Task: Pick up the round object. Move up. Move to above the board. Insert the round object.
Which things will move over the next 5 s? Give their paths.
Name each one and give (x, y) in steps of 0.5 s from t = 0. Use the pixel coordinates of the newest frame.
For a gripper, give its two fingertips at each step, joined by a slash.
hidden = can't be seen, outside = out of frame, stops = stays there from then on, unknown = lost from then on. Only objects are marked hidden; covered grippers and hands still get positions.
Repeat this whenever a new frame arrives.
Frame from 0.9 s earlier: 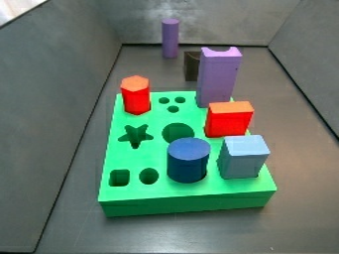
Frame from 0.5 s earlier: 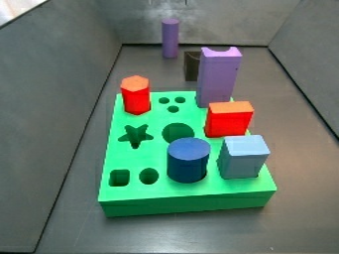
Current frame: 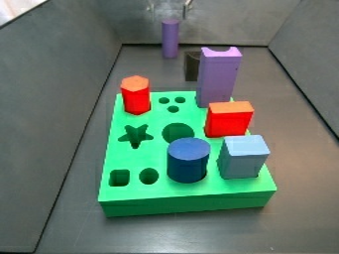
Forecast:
purple cylinder: (170, 38) (169, 38) (165, 38) (164, 39) (165, 37) (165, 23) hidden hidden hidden hidden hidden
gripper: (184, 19)/(157, 21) (178, 32)/(152, 34) (171, 33)/(159, 35) (170, 34)/(159, 36) (171, 34)/(159, 36) (172, 18)/(159, 19) outside outside outside outside outside

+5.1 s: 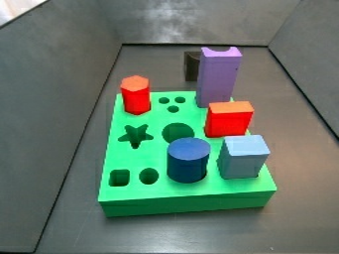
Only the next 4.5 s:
purple cylinder: hidden hidden (158, 0) (156, 0) (176, 28) (192, 70) (191, 97) (187, 106) (182, 108) (173, 109)
gripper: outside outside outside outside (196, 13)/(165, 12) (211, 62)/(183, 62) (204, 97)/(179, 96) (199, 100)/(175, 99) (197, 104)/(172, 103) (182, 110)/(158, 110)

